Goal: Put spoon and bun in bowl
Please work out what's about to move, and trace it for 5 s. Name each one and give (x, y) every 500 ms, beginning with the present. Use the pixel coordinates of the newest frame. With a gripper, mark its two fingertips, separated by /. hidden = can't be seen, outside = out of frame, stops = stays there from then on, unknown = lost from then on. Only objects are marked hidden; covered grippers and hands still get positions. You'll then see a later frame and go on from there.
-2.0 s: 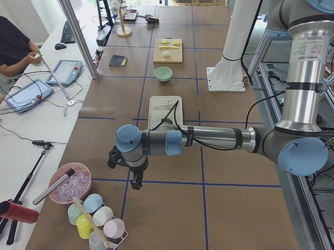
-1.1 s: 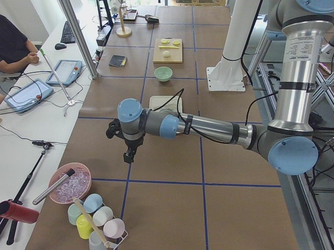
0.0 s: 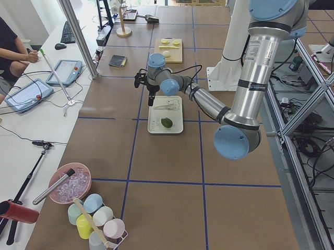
white spoon: (165, 107) (165, 107) (165, 107) (165, 107) (165, 107) (165, 107) (165, 105) (164, 101) (160, 95) (159, 87) (158, 82)
robot's left gripper: (151, 106)/(153, 94) (158, 106)/(158, 97) (161, 110)/(161, 101) (162, 112)/(162, 103) (162, 112)/(162, 104) (162, 111)/(162, 105) (162, 109)/(162, 107) (161, 104)/(161, 102) (157, 98)/(156, 96) (155, 88)/(155, 86) (156, 84)/(155, 83)
robot's right gripper: (157, 3)/outside (156, 5)/(157, 1) (156, 7)/(157, 3) (157, 9)/(158, 6) (156, 10)/(157, 7) (156, 10)/(157, 7) (156, 11)/(157, 7) (157, 15)/(158, 12) (159, 30)/(160, 26) (162, 45)/(163, 40) (166, 52)/(167, 47)

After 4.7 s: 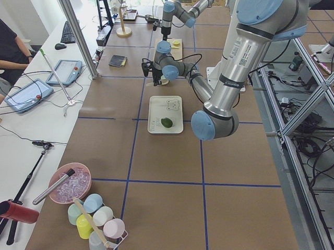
white spoon: (158, 83) (158, 81) (159, 78) (161, 75) (163, 72) (162, 73) stops
robot's left gripper: (155, 86)/(155, 84) (156, 83)/(155, 81) (157, 81)/(156, 79) (158, 78)/(157, 76) (162, 74)/(161, 73) (160, 74)/(159, 73) (160, 75)/(158, 70) (157, 76)/(153, 66) (153, 78)/(151, 68) (150, 82)/(148, 71) (148, 86)/(148, 75)
robot's right gripper: (164, 50)/(165, 44) (166, 54)/(167, 48) (166, 55)/(167, 49) (166, 54)/(167, 52) (165, 50)/(165, 49) (164, 48)/(164, 48) (163, 48)/(164, 47) (162, 48)/(162, 48) (164, 55)/(164, 55) (163, 65)/(163, 64) (162, 66)/(163, 63)

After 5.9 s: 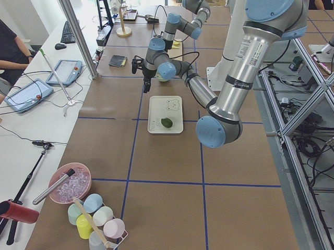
robot's left gripper: (145, 93)/(145, 82) (140, 95)/(141, 84) (134, 109)/(138, 96) (132, 138)/(139, 125) (134, 157)/(143, 142) (137, 162)/(145, 146) (139, 165)/(146, 148) (144, 171)/(150, 154) (147, 183)/(152, 164) stops
robot's right gripper: (161, 65)/(163, 61) (162, 60)/(164, 55) (158, 44)/(159, 39) (157, 31)/(156, 26) (161, 17)/(159, 12) (165, 6)/(163, 2) (167, 3)/outside (169, 4)/outside (167, 3)/outside stops

